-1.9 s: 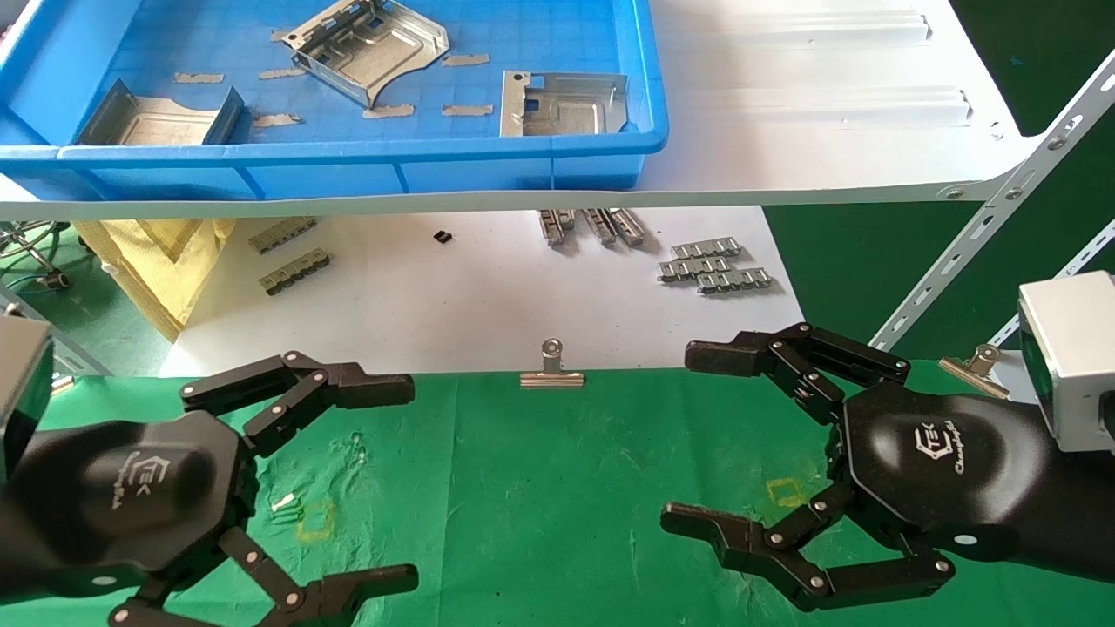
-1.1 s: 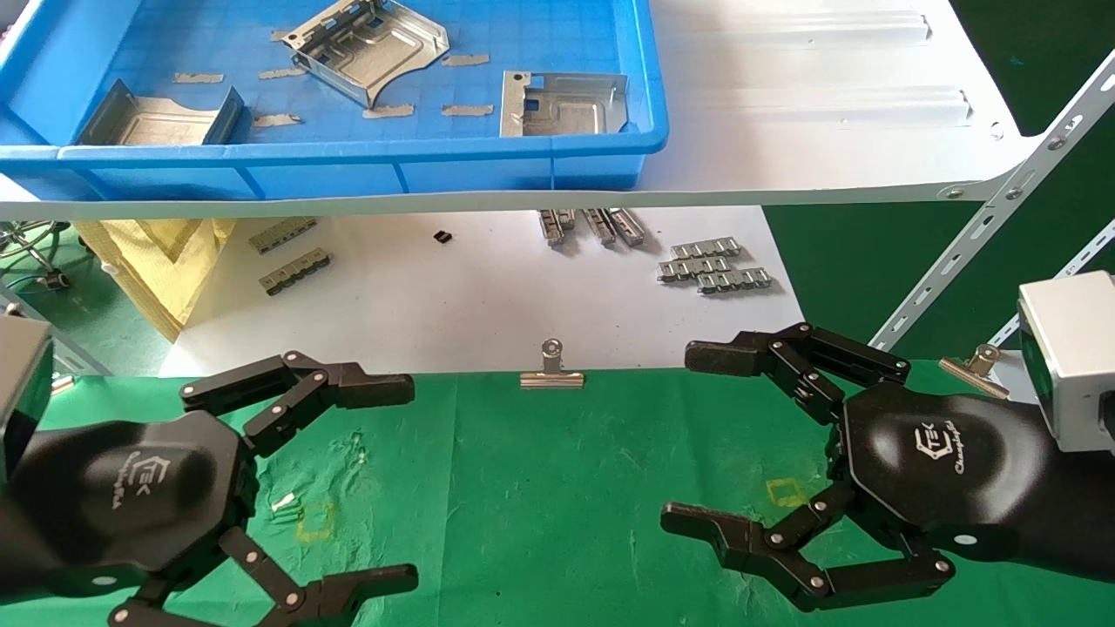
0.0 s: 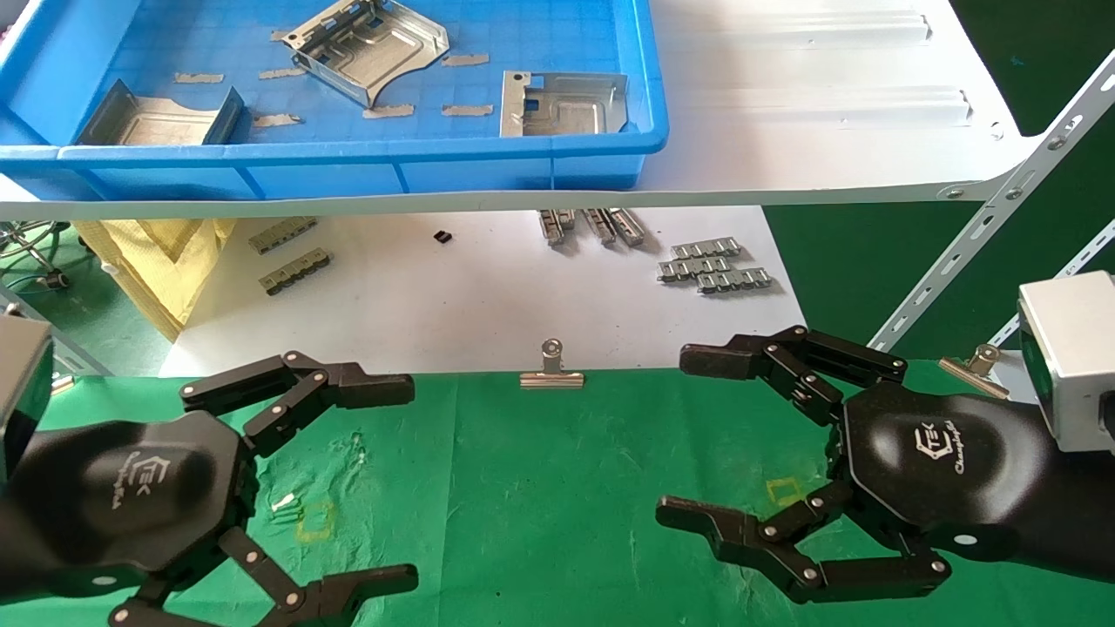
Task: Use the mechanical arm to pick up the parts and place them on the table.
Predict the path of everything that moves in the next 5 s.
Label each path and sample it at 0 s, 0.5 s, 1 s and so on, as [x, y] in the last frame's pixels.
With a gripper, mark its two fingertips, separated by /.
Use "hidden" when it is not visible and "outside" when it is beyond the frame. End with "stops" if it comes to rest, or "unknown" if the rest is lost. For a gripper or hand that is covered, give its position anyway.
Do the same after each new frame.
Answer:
robot's left gripper: [419, 574]/[416, 415] [419, 574]/[416, 415] [419, 574]/[416, 415] [419, 574]/[416, 415] [419, 574]/[416, 415] [419, 574]/[416, 415] [419, 574]/[416, 415] [427, 536]/[420, 381] [422, 138]/[379, 42] [381, 14]/outside [376, 42]/outside
robot's right gripper: [755, 490]/[757, 361] [740, 467]/[744, 374] [729, 434]/[731, 398] [728, 419]/[728, 411] [728, 426]/[729, 405] [734, 452]/[737, 384] [735, 456]/[739, 381] [729, 433]/[731, 399] [728, 419]/[728, 411] stops

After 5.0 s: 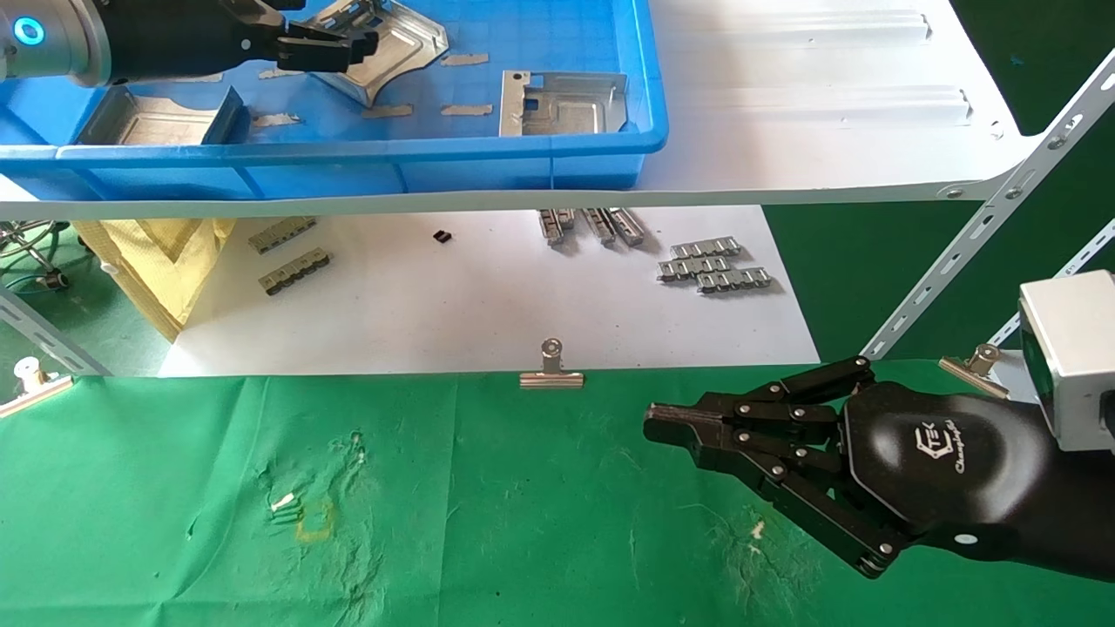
stamped metal bracket: [366, 47] [366, 47] [371, 35] [414, 31] [452, 187] [380, 346] [307, 505] [309, 528] stops
robot's left gripper: [376, 42]/outside [365, 36]/[323, 9] [357, 13]/[341, 3] outside [413, 134]/[410, 115] [328, 431]/[330, 415] [309, 489]/[312, 475] [322, 479]/[323, 465] [328, 422]/[323, 391] [317, 404]/[298, 347] [344, 420]/[323, 342]
robot's right gripper: [728, 418]/[728, 412] [728, 418]/[728, 412] [728, 418]/[728, 412] [728, 418]/[728, 412] [728, 421]/[729, 409] [731, 444]/[734, 390] [746, 477]/[750, 368] [757, 493]/[759, 359] stops

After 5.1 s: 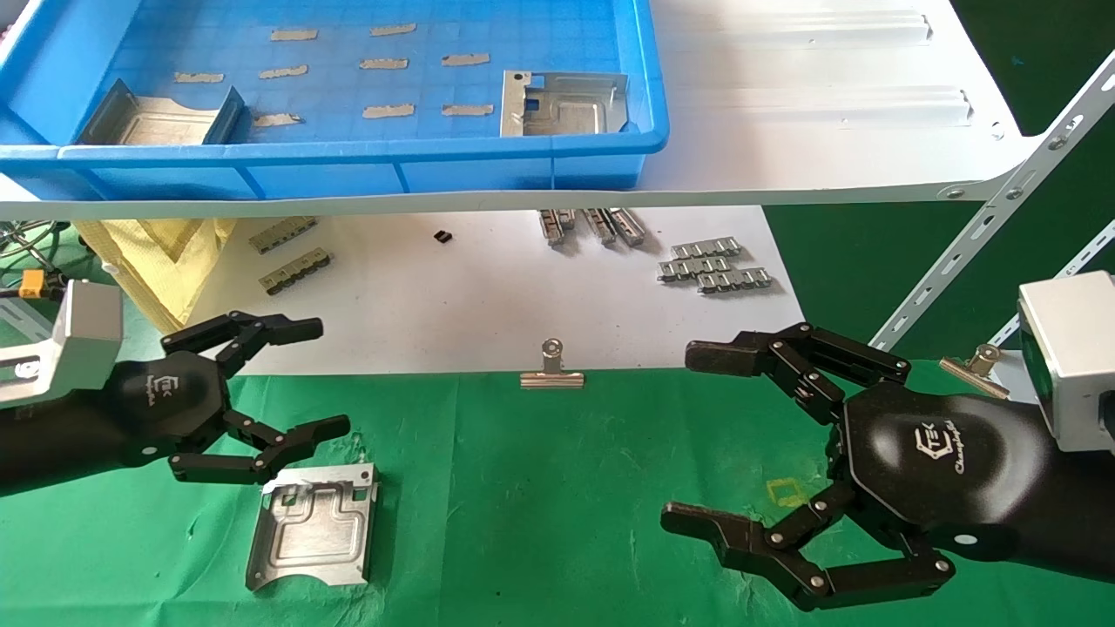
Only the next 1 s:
robot's left gripper: [351, 423]/[330, 342] [379, 443]/[363, 347] [401, 486]/[390, 367]

